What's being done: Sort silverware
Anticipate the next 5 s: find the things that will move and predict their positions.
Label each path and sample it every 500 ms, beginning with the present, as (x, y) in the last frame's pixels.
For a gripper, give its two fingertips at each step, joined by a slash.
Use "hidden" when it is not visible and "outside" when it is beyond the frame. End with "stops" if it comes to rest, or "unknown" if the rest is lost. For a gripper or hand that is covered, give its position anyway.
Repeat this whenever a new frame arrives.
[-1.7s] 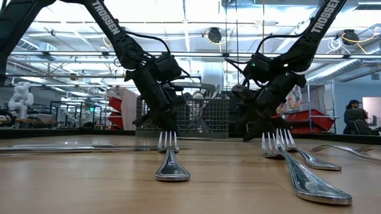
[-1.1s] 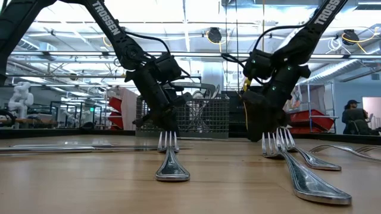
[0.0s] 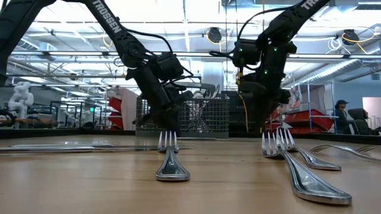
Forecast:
silver table knife: (216, 140) (216, 140) (216, 140) (216, 140) (214, 140) (210, 140) (207, 140) stops
robot's left gripper: (177, 137)/(177, 137) (178, 143)/(178, 143) (177, 144)/(177, 144) (178, 144)/(178, 144) (178, 144)/(178, 144) (183, 140)/(183, 140) (200, 117)/(200, 117) (219, 53)/(219, 53) (193, 11)/(193, 11) (186, 26)/(186, 26) (186, 29)/(186, 29)
robot's right gripper: (259, 126)/(259, 126) (251, 130)/(263, 133) (248, 137)/(261, 141) (244, 134)/(257, 139) (244, 142)/(257, 146) (240, 129)/(251, 134) (254, 110)/(255, 111) (240, 118)/(240, 118) (201, 124)/(201, 124) (201, 131)/(201, 131) (195, 137)/(195, 137)

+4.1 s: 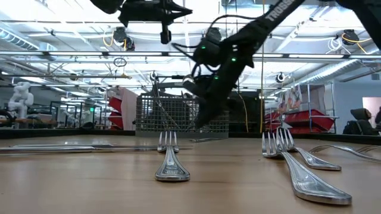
silver table knife: (207, 140) (207, 140) (206, 140) (221, 142) (230, 143) (232, 143) (237, 143) (237, 143) (234, 143) (229, 143) (225, 142)
robot's left gripper: (191, 11)/(191, 11) (186, 27)/(186, 27) (186, 29)/(186, 29) (185, 32)/(185, 32) (179, 45)/(179, 45) (176, 49)/(176, 49) (175, 49)/(176, 48) (172, 52)/(172, 52) (170, 53)/(170, 53) (170, 55)/(170, 55) (166, 60)/(166, 60)
robot's right gripper: (198, 125)/(198, 125) (200, 131)/(200, 131) (193, 138)/(193, 138) (214, 132)/(214, 132) (241, 119)/(241, 119) (235, 140)/(235, 140) (205, 126)/(205, 126) (212, 121)/(212, 121) (211, 139)/(211, 139) (189, 130)/(189, 130) (221, 106)/(221, 106)

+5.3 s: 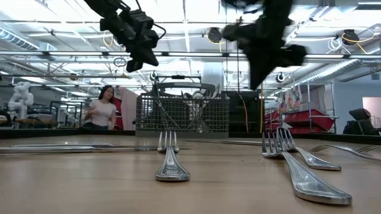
robot's left gripper: (157, 65)/(157, 65) (160, 62)/(160, 61) (165, 73)/(165, 72) (167, 73)/(167, 72) (167, 74)/(167, 73) (161, 122)/(163, 117) (178, 132)/(185, 123) (178, 143)/(186, 135) (169, 150)/(178, 140) (163, 155)/(171, 148) (152, 154)/(160, 147)
robot's right gripper: (252, 90)/(252, 90) (276, 117)/(276, 117) (272, 135)/(272, 135) (267, 135)/(267, 135) (270, 146)/(270, 146) (271, 147)/(271, 147) (271, 148)/(271, 148) (270, 148)/(270, 148) (267, 147)/(267, 147) (266, 147)/(266, 147) (261, 146)/(261, 146)

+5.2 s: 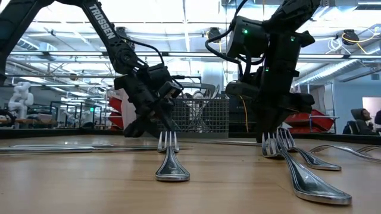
silver table knife: (221, 143) (220, 143) (220, 143) (217, 143) (217, 143) (217, 143) (217, 143) (215, 142) (213, 142) stops
robot's left gripper: (154, 153)/(163, 146) (160, 155)/(169, 147) (165, 152)/(166, 151) (167, 145)/(167, 145) (165, 146)/(167, 144) (163, 147)/(165, 145) (160, 143)/(162, 141) (139, 118)/(141, 116) (128, 111)/(130, 109) stops
robot's right gripper: (261, 146)/(261, 146) (257, 145)/(257, 145) (252, 143)/(252, 143) (230, 121)/(230, 121) (225, 129)/(227, 125) (223, 151)/(224, 147) (228, 152)/(229, 152) (205, 119)/(205, 119) (217, 129)/(221, 128) (235, 149)/(238, 147) (237, 155)/(237, 155)

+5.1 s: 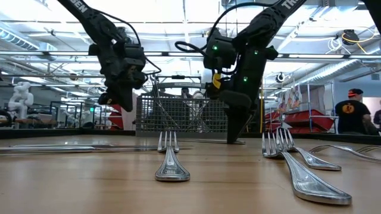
silver table knife: (212, 141) (201, 141) (201, 141) (200, 141) (201, 142) (205, 142) (206, 142) (210, 142) stops
robot's left gripper: (128, 111)/(129, 110) (121, 107)/(122, 105) (121, 104)/(122, 103) (120, 105)/(122, 104) (120, 105)/(122, 104) (119, 106)/(121, 104) (117, 106)/(119, 105) (121, 106)/(122, 104) (127, 104)/(129, 103) stops
robot's right gripper: (233, 152)/(234, 151) (214, 129)/(214, 129) (192, 131)/(198, 132) (187, 159)/(196, 157) (190, 161)/(191, 161) (188, 124)/(189, 124) (192, 118)/(198, 119) (208, 142)/(221, 143) (221, 161)/(230, 160) (224, 162)/(230, 161) (218, 152)/(219, 151)

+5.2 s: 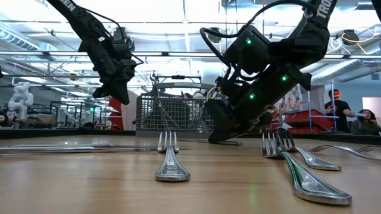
silver table knife: (210, 142) (207, 142) (204, 142) (201, 142) (198, 141) (196, 141) (197, 141) (197, 141) (196, 142) (193, 142) (189, 142)
robot's left gripper: (126, 105)/(127, 103) (126, 105)/(127, 104) (124, 111)/(125, 110) (125, 116)/(126, 115) (127, 115)/(128, 114) stops
robot's right gripper: (212, 143)/(214, 143) (207, 111)/(207, 111) (185, 115)/(191, 115) (182, 134)/(192, 133) (184, 150)/(195, 150) (193, 151)/(204, 150) (199, 160)/(206, 159) (197, 156)/(198, 156) (184, 130)/(184, 130) (181, 110)/(184, 110) (218, 136)/(229, 135)

